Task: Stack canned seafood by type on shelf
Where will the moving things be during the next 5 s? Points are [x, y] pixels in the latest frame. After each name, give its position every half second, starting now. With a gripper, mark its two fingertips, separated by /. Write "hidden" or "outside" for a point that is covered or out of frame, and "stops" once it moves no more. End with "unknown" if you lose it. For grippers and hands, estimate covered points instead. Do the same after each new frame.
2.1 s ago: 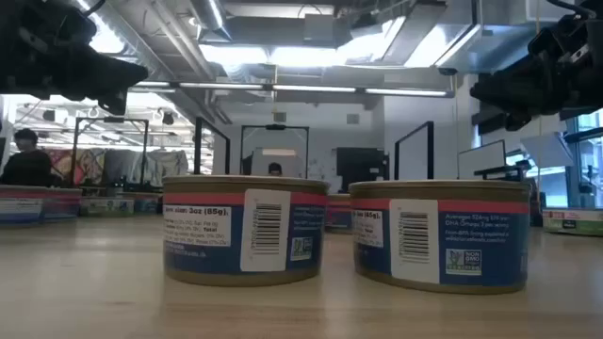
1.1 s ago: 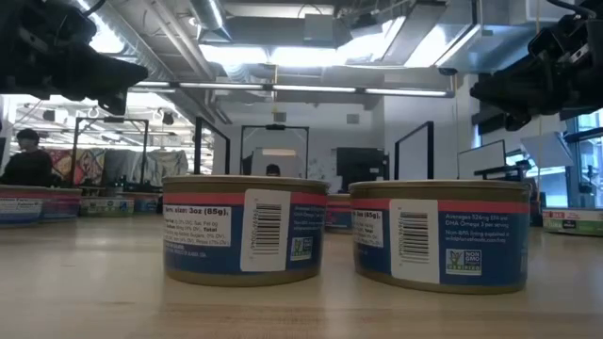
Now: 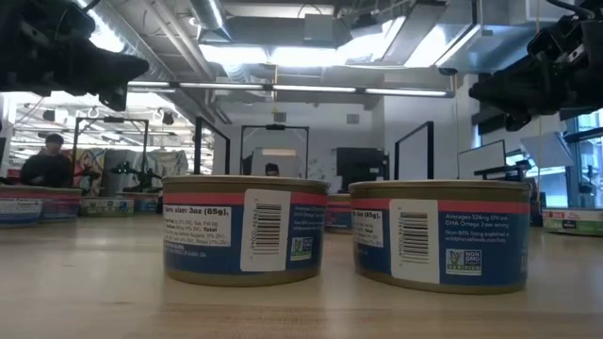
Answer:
blue and pink seafood can: [351, 214] [351, 214] [351, 214] [351, 214] [351, 214] [351, 214] [360, 213] [366, 210] [369, 206] stops
robot's left gripper: [146, 62]/[145, 62] [152, 32]/[152, 32] [201, 58]/[201, 58] [274, 100]/[274, 100] [334, 143]/[334, 143] [343, 171]/[347, 168] [342, 195]/[345, 193] [351, 212]/[356, 206] stops
robot's right gripper: [473, 91]/[470, 94] [468, 93]/[466, 97] [442, 101]/[441, 103] [415, 147]/[414, 147] [411, 163]/[410, 162] [412, 161]/[408, 161] [400, 172]/[390, 171] [406, 177]/[385, 166] [415, 194]/[392, 170] [411, 214]/[386, 183] [388, 226]/[367, 192]

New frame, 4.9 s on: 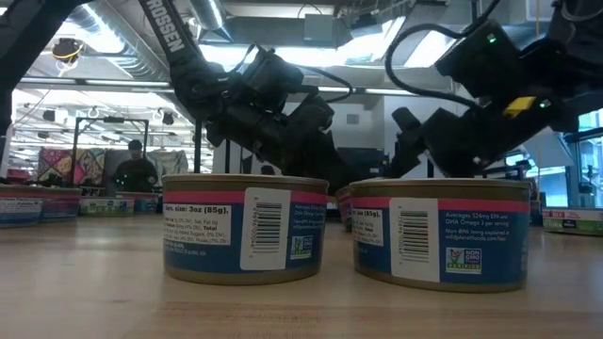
blue and pink seafood can: [369, 204] [367, 202] [376, 163] [368, 119] [358, 137] [364, 175] [368, 179] [373, 184] stops
robot's left gripper: [350, 211]/[356, 203] [349, 209]/[356, 201] [315, 158]/[320, 151] [287, 149]/[288, 146] [244, 155]/[246, 148] [242, 157]/[242, 151] [242, 156]/[242, 152] [242, 156]/[241, 151] [247, 156]/[246, 151] [275, 180]/[274, 177] [281, 203]/[279, 203]
robot's right gripper: [395, 226]/[372, 193] [380, 219]/[366, 195] [388, 177]/[376, 153] [372, 128]/[369, 111] [358, 143]/[359, 130] [363, 172]/[365, 160] [374, 183]/[377, 171] [372, 191]/[375, 174] [365, 138]/[361, 134] [341, 140]/[330, 133] [337, 170]/[319, 155]

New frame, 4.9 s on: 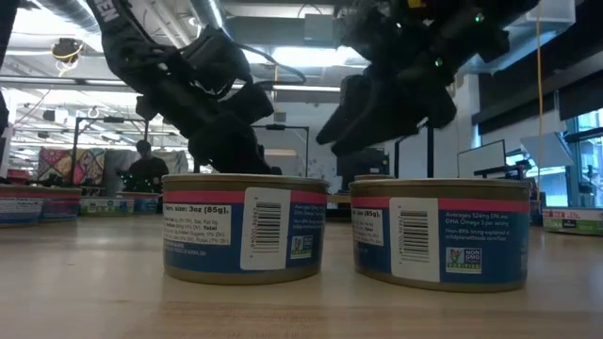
blue and pink seafood can: hidden hidden [285, 202] [293, 193] [306, 179] [334, 111] [355, 112] [362, 129] [371, 153] [373, 160] [374, 163]
robot's left gripper: [280, 201]/[278, 201] [282, 206]/[282, 201] [281, 206]/[283, 200] [280, 207]/[283, 200] [281, 187]/[282, 178] [263, 174]/[263, 168] [244, 182]/[241, 183] [238, 215]/[234, 222] [237, 222]/[232, 231] stops
robot's right gripper: [334, 154]/[319, 144] [317, 199]/[301, 168] [312, 224]/[301, 188] [300, 219]/[293, 191] [322, 202]/[311, 177] [352, 113]/[346, 92] [358, 119]/[359, 103] [363, 132]/[363, 119] [371, 158]/[373, 146] [374, 166]/[375, 154] [377, 174]/[378, 157]

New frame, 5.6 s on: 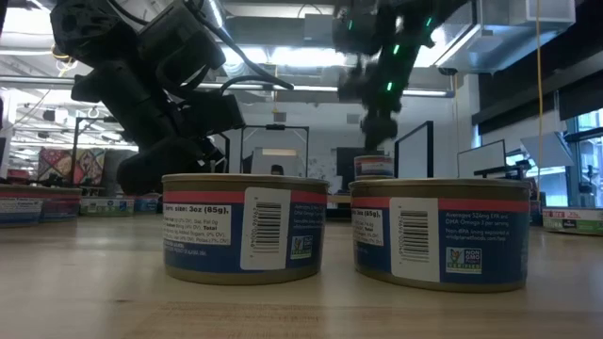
blue and pink seafood can: [440, 235] [440, 235] [440, 235] [426, 228] [401, 219] [386, 217] [386, 217] [387, 217] [380, 215] [370, 215] [371, 213]
robot's left gripper: [239, 221]/[234, 230] [259, 201]/[255, 206] [353, 131]/[352, 110] [418, 191]/[428, 181] [389, 188]/[395, 189] [381, 163]/[382, 161] [379, 190]/[377, 187] [377, 201]/[375, 197] [370, 203]/[371, 195] [363, 182]/[364, 173] [354, 199]/[354, 199]
robot's right gripper: [366, 148]/[367, 130] [395, 92]/[376, 94] [518, 128]/[462, 124] [577, 116]/[505, 118] [497, 121]/[459, 111] [457, 148]/[427, 135] [432, 160]/[404, 145] [435, 202]/[398, 178] [416, 221]/[387, 182] [419, 213]/[393, 170] [416, 208]/[392, 167]

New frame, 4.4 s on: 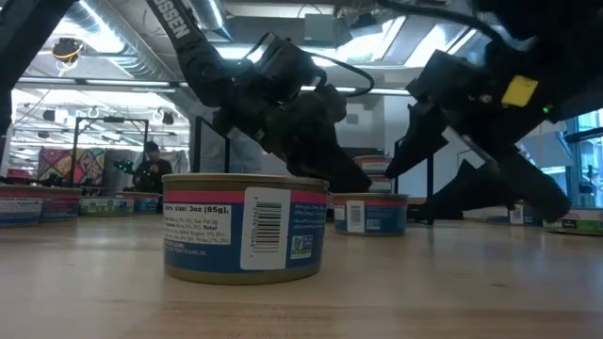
blue and pink seafood can: [370, 215] [370, 214] [374, 209] [376, 205] [375, 203] [375, 192] [378, 167] [380, 142] [380, 141] [378, 157] [379, 171]
robot's left gripper: [365, 192]/[366, 182] [355, 195]/[354, 195] [354, 213]/[355, 209] [354, 211]/[355, 203] [356, 210]/[357, 201] [355, 197]/[358, 186] [331, 156]/[332, 146] [291, 147]/[286, 139] [267, 176]/[264, 175] [264, 181]/[260, 182] [264, 181]/[261, 182]
robot's right gripper: [416, 217]/[390, 176] [419, 207]/[394, 165] [404, 212]/[381, 171] [404, 232]/[379, 189] [390, 231]/[373, 200] [394, 221]/[380, 194] [403, 168]/[390, 144] [398, 141]/[391, 119] [368, 143]/[367, 126] [373, 164]/[376, 151] [380, 179]/[382, 165]

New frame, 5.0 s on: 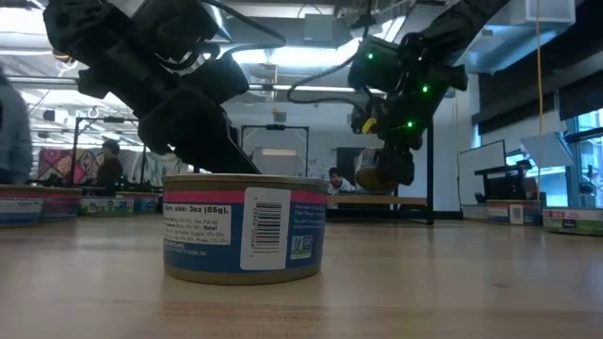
blue and pink seafood can: [379, 171] [379, 178] [380, 179] [379, 185] stops
blue and pink seafood can: [245, 230] [245, 230] [245, 230] [245, 230] [245, 230] [245, 230] [289, 226] [311, 205] [313, 202] [315, 198] [317, 195]
robot's left gripper: [264, 181]/[261, 182] [263, 182]/[261, 182] [262, 183]/[260, 183] [263, 164]/[260, 160] [262, 122]/[249, 100] [269, 152]/[240, 133] [295, 213]/[282, 213] [304, 218]/[301, 210] [307, 217]/[311, 203] [308, 215]/[313, 201] [310, 194]/[314, 175]
robot's right gripper: [380, 179]/[382, 165] [382, 191]/[384, 167] [389, 191]/[389, 168] [394, 174]/[391, 156] [400, 123]/[377, 114] [424, 57]/[378, 86] [419, 131]/[340, 127] [386, 202]/[332, 141] [383, 235]/[339, 168] [355, 241]/[325, 180] [351, 227]/[329, 185]

